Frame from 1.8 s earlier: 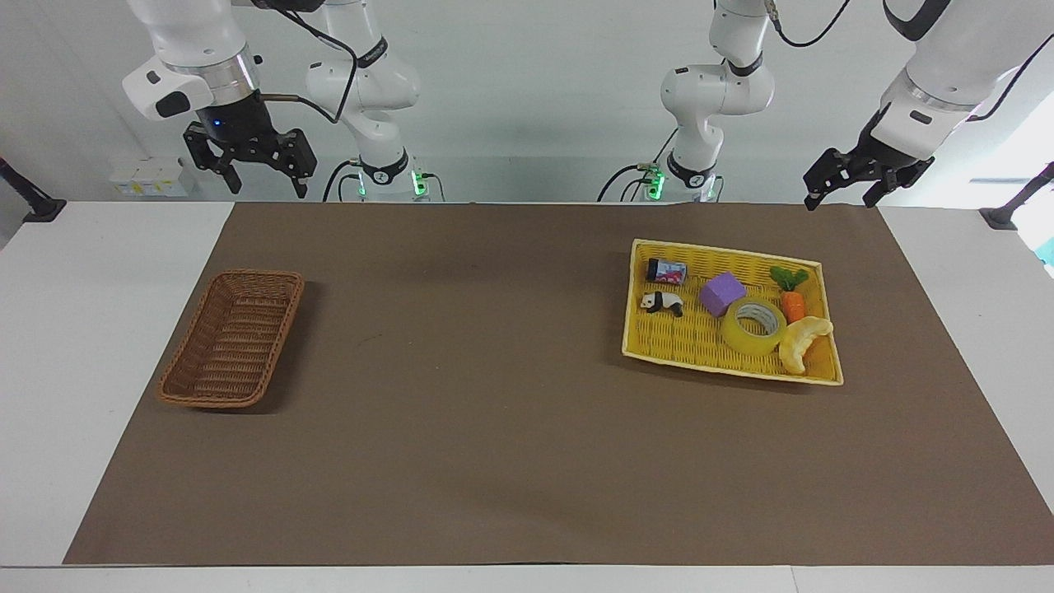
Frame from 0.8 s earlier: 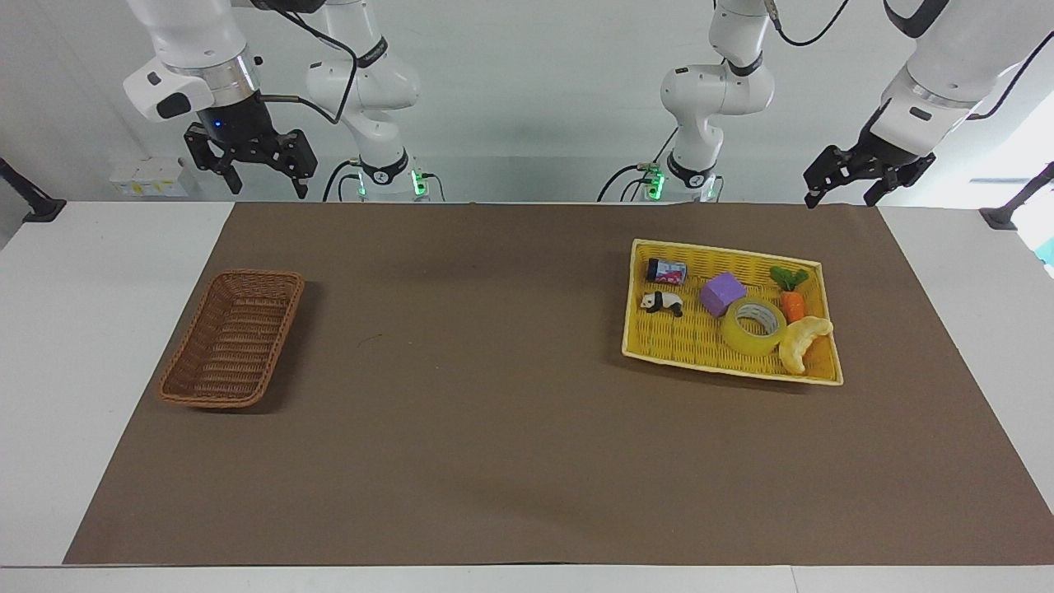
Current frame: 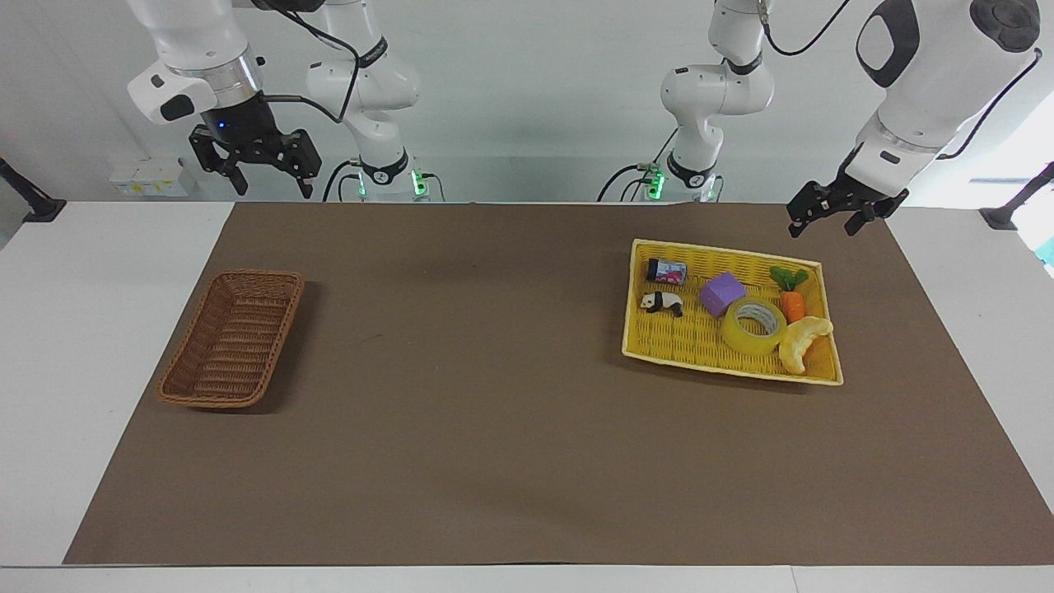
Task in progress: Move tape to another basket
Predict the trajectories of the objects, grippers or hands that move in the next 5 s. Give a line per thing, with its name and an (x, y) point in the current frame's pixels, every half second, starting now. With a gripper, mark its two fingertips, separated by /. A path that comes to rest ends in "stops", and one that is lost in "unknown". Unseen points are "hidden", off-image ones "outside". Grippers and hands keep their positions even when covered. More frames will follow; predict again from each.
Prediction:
yellow tape roll: (753, 326) (753, 326) (753, 326) (753, 326) (753, 326) (753, 326) (750, 327) (763, 326) (770, 317) (737, 313) (669, 298)
toy croissant: (802, 344) (802, 344) (802, 344) (802, 344) (802, 344) (802, 344) (802, 346) (815, 346) (790, 341) (765, 336) (757, 332)
robot's left gripper: (796, 234)/(848, 231) (786, 250)/(835, 247) (778, 271)/(825, 268) (773, 289)/(815, 279) (768, 316)/(805, 306) (765, 325)/(783, 319) (763, 330)/(771, 328) (776, 329)/(785, 326) (787, 318)/(797, 316) (763, 319)/(774, 318) (682, 310)/(692, 310)
robot's right gripper: (246, 190)/(306, 193) (247, 190)/(308, 193) (247, 190)/(308, 193) (247, 190)/(308, 193) (247, 190)/(308, 193) (247, 190)/(308, 193) (247, 190)/(307, 193) (247, 190)/(307, 193) (247, 190)/(307, 193) (301, 217)/(358, 211) (409, 231)/(461, 216)

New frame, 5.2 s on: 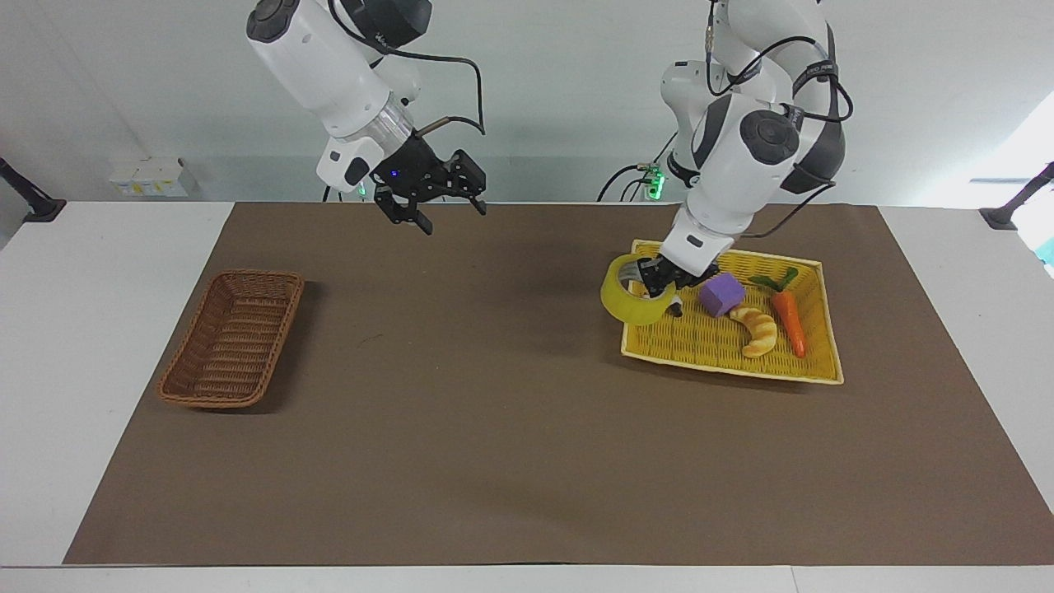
yellow tape roll: (637, 290) (580, 259) (536, 240) (509, 238) (497, 242) (476, 244) (379, 245) (287, 257) (248, 286) (240, 311) (241, 323)
robot's left gripper: (655, 297)/(666, 297) (595, 266)/(606, 266) (546, 247)/(557, 249) (518, 244)/(528, 247) (507, 220)/(531, 230) (566, 225)/(602, 238) (670, 273)/(712, 275) (781, 270)/(836, 271) (810, 210)/(864, 206) stops
robot's right gripper: (431, 229)/(481, 211) (481, 242)/(523, 221) (491, 251)/(528, 225) (495, 245)/(514, 229) (498, 241)/(498, 241) (495, 243)/(495, 243) (386, 246)/(386, 246) (287, 260)/(287, 260) (255, 288)/(255, 288) (248, 317)/(248, 317) (248, 324)/(252, 322)

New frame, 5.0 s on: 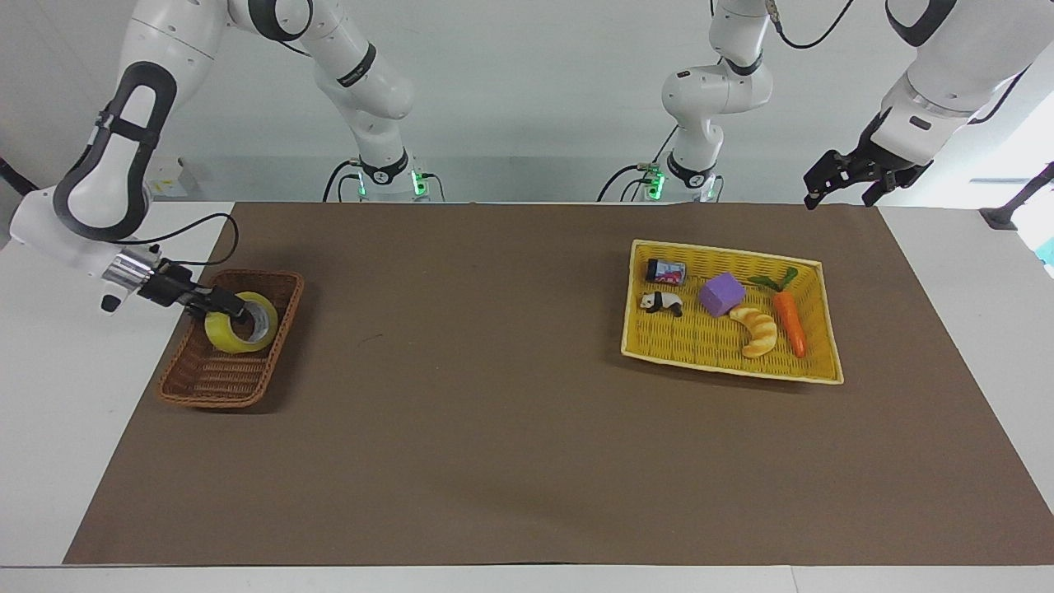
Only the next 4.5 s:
robot's right gripper: (248, 324)/(251, 322) (235, 324)/(252, 316) (202, 328)/(225, 314) (175, 323)/(218, 308) (176, 311)/(231, 304) (259, 260)/(318, 266) (249, 182)/(310, 191) (242, 180)/(300, 188) (233, 171)/(294, 175) (239, 173)/(300, 176)

